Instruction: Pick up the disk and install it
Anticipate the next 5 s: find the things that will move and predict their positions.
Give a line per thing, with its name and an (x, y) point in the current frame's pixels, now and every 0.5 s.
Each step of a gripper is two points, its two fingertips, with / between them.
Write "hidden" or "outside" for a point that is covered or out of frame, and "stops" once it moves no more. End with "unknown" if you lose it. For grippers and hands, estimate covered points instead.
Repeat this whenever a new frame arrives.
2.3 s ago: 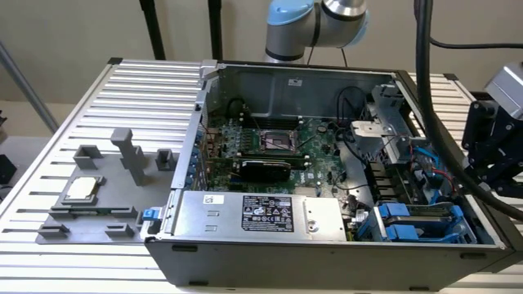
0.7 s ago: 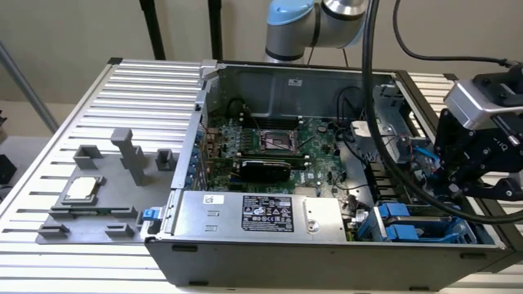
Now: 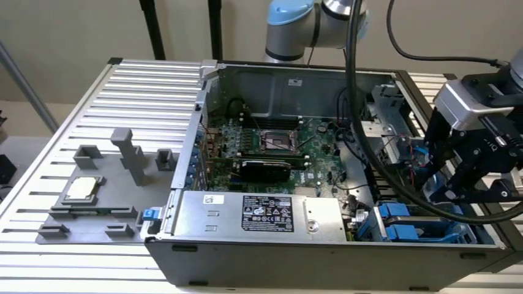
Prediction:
gripper: (439, 162)/(474, 215) (445, 172)/(482, 228) (451, 180)/(489, 239) (452, 176)/(489, 235) (453, 173)/(488, 232) (454, 172)/(490, 231) (454, 173)/(491, 231) (454, 174)/(492, 231) (465, 202)/(467, 206) stops

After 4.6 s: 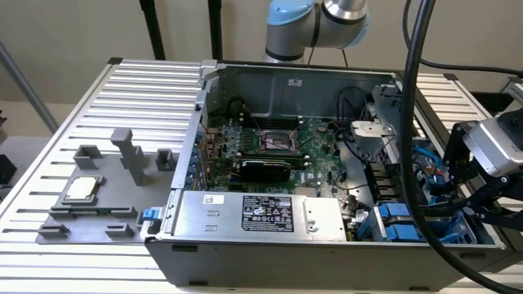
gripper: (466, 204)/(466, 204) (467, 204)/(467, 204) (467, 204)/(467, 204) (466, 204)/(466, 204) (459, 204)/(459, 204) (453, 204)/(453, 204) (453, 207)/(453, 207) stops

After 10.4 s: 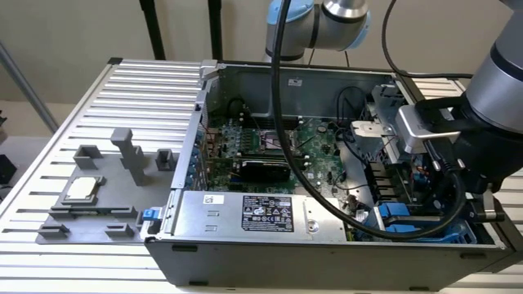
gripper: (449, 207)/(449, 207) (449, 208)/(449, 208) (449, 209)/(449, 209) (448, 209)/(448, 209) (440, 179)/(468, 234) (446, 172)/(476, 228) stops

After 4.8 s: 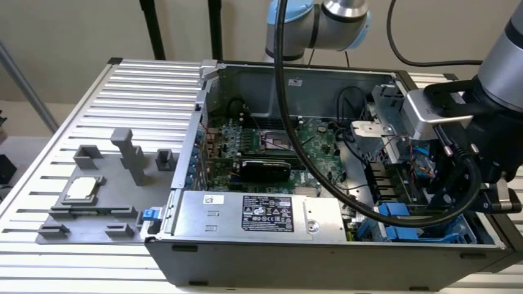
gripper: (448, 170)/(479, 227) (452, 166)/(484, 223) (460, 158)/(495, 215) (457, 155)/(491, 212) (450, 152)/(483, 208) (445, 152)/(476, 208) (442, 153)/(472, 209) (443, 154)/(472, 209) (445, 154)/(473, 210) (446, 156)/(473, 211) (446, 159)/(472, 214)

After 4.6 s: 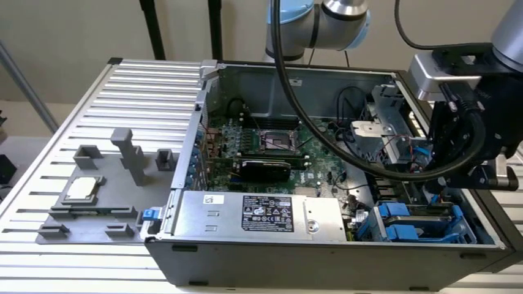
gripper: (446, 157)/(472, 212) (446, 160)/(472, 215) (454, 192)/(454, 192) (452, 192)/(452, 192) (448, 195)/(448, 195) (446, 198)/(446, 198) (445, 201)/(445, 201) (444, 204)/(444, 204) stops

